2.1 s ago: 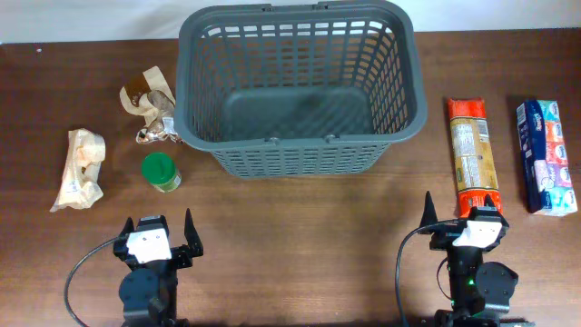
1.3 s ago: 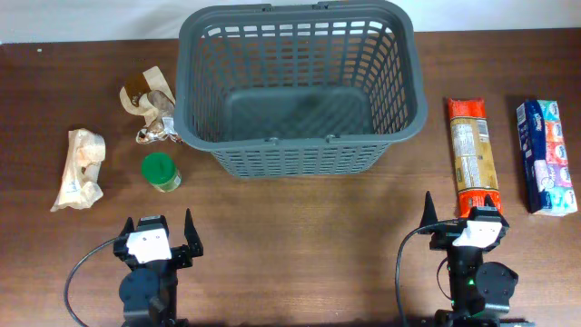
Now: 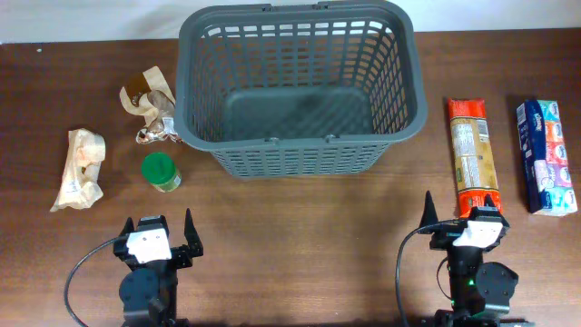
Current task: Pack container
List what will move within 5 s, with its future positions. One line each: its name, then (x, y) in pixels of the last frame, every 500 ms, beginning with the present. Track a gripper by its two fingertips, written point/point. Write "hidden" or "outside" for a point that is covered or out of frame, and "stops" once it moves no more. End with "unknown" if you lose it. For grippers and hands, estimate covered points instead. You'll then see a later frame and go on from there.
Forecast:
orange spaghetti packet: (475, 160) (475, 160) (475, 160) (475, 160) (475, 160) (475, 160) (475, 160) (475, 160) (476, 158) (478, 155) (469, 143)
robot's right gripper: (431, 194)/(481, 196) (467, 178)/(520, 191) (543, 95)/outside (542, 104)/outside (514, 122)/(562, 125) (465, 132)/(503, 132) (469, 147)/(510, 152) (453, 156)/(493, 159) (447, 160)/(486, 161) (449, 160)/(488, 162) (473, 157)/(475, 158)

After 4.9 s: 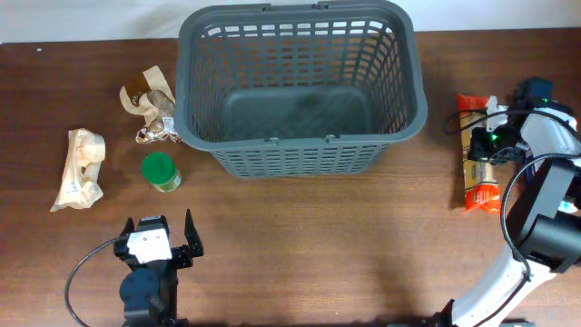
orange spaghetti packet: (479, 153) (442, 112) (404, 71) (368, 44) (338, 72) (317, 99) (311, 120) (308, 133) stops
robot's right gripper: (473, 157)/(475, 157) (505, 107)/(507, 108) (507, 10)/(509, 10) (349, 39)/(350, 37) (333, 82)/(333, 81) (324, 117)/(324, 115) (315, 136)/(322, 94) (340, 53)/(381, 19) (557, 74)/outside outside (529, 150)/(576, 163)

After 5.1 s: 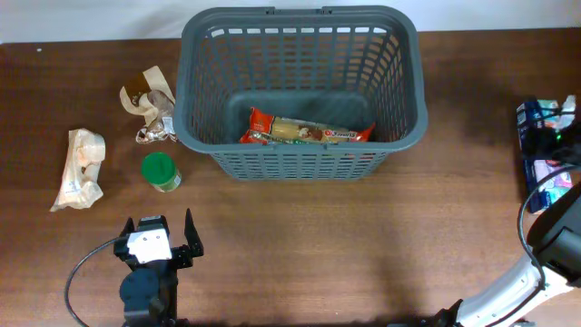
blue tissue multipack: (546, 157) (546, 156) (546, 155) (546, 150) (548, 120) (542, 47) (405, 20) (311, 57) (302, 105) (296, 141) (298, 160)
robot's right gripper: (524, 155)/(570, 168) (514, 165)/(558, 177) (536, 170)/(543, 172) (538, 169)/(538, 169) (554, 130)/(555, 131) (544, 54)/(545, 54) (390, 19)/(390, 19) (343, 75)/(343, 74) (322, 118)/(322, 118) (316, 143)/(326, 122) (305, 99)/(335, 62)

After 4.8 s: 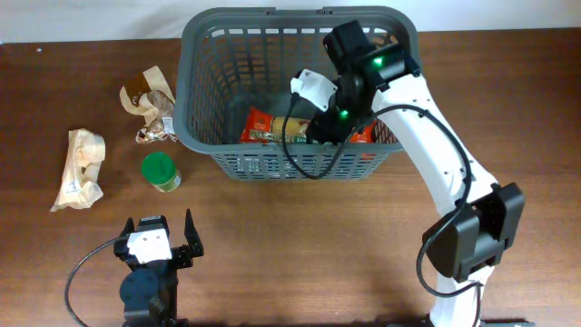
robot's left gripper: (139, 219)/(188, 212) (139, 219)/(188, 212) (139, 219)/(188, 212) (139, 219)/(188, 212) (137, 220)/(186, 212) (106, 211)/(162, 199) (96, 149)/(156, 146) (109, 175)/(158, 158) (130, 170)/(171, 153) (134, 164)/(174, 146) (145, 174)/(182, 156)
robot's right gripper: (311, 141)/(327, 111) (391, 14)/outside outside outside stops

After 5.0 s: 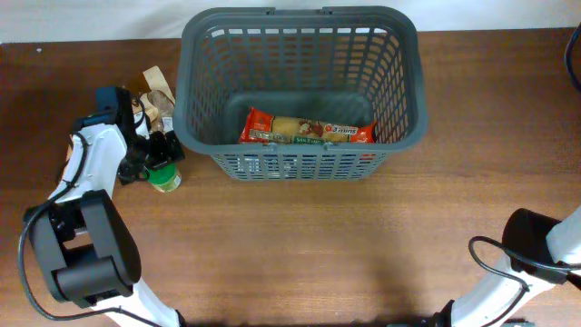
green-lidded jar: (161, 172) (161, 172) (163, 171) (165, 174) (146, 129) (189, 82) (249, 38) (271, 40) (268, 74) (266, 108) (265, 114)
robot's left gripper: (145, 174)/(182, 156) (146, 174)/(184, 157) (155, 180)/(183, 166) (160, 176)/(180, 167) (143, 137)/(164, 127) (118, 27)/(148, 23) (239, 6)/(268, 22) (267, 56)/(291, 66) (258, 102)/(279, 107) (249, 104)/(286, 111) (197, 14)/(251, 18)

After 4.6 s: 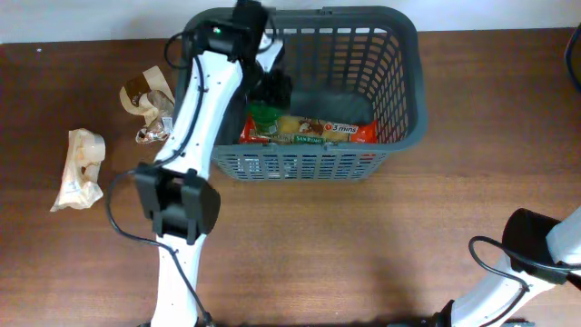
brown and beige food pouch: (152, 106) (152, 106) (152, 106) (152, 106) (152, 106) (152, 106) (154, 106) (154, 106) (156, 82) hidden hidden
robot's left gripper: (252, 95)/(289, 102) (152, 23)/(214, 20) (57, 85)/(107, 57) (129, 131)/(167, 113) (155, 142)/(190, 127) (155, 138)/(190, 122) (155, 129)/(189, 114) (170, 119)/(172, 118) (170, 88)/(175, 86) outside (325, 23)/(332, 27)

